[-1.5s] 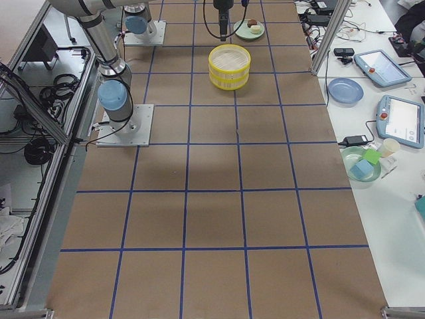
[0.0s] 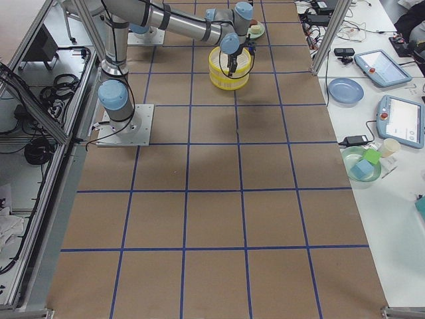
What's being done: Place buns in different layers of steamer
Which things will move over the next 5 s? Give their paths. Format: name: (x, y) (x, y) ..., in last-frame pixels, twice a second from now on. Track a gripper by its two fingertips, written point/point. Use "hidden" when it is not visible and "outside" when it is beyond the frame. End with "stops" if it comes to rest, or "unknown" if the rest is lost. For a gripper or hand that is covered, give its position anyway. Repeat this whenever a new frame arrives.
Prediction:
yellow upper steamer layer: (230, 63) (229, 55) (227, 47) (225, 42) (217, 46) (212, 49) (211, 50) (212, 51) (217, 54) (223, 57) (228, 60)
robot's left gripper: outside/(251, 5) (260, 13)/(258, 21) (259, 23)/(257, 31) (258, 29)/(257, 31) (258, 23)/(258, 24) (251, 34)/(252, 34) (238, 53)/(239, 53) (233, 55)/(235, 59) (233, 50)/(236, 56) (245, 31)/(246, 38) (254, 12)/(252, 21)
robot's right gripper: (229, 65)/(230, 75) (230, 72)/(230, 75) (228, 58)/(228, 59) (221, 59)/(221, 60) (215, 65)/(215, 66) (214, 65)/(214, 66) (212, 65)/(213, 66) (212, 67)/(212, 68) (220, 70)/(220, 71) (230, 68)/(230, 69) (230, 71)/(230, 72)

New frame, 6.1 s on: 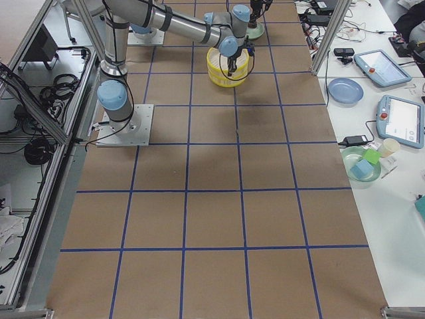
brown bun: (252, 23) (252, 23) hidden hidden hidden hidden hidden hidden hidden (230, 59) (230, 59)
robot's left gripper: (258, 20)/(255, 27) (256, 22)/(256, 23) (255, 21)/(255, 22) (251, 21)/(252, 22) (243, 28)/(244, 28) (237, 37)/(238, 37) (231, 42)/(234, 42) (229, 37)/(238, 39) (236, 22)/(242, 26) outside/(245, 4) outside

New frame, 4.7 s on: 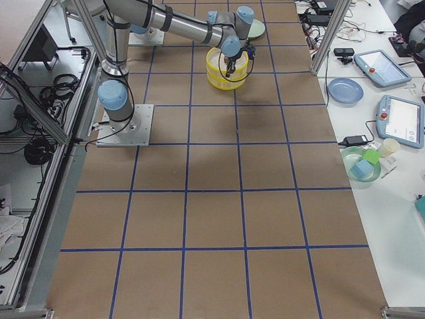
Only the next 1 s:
robot's right gripper: (228, 76)/(228, 77) (228, 70)/(229, 76) (222, 37)/(223, 49)

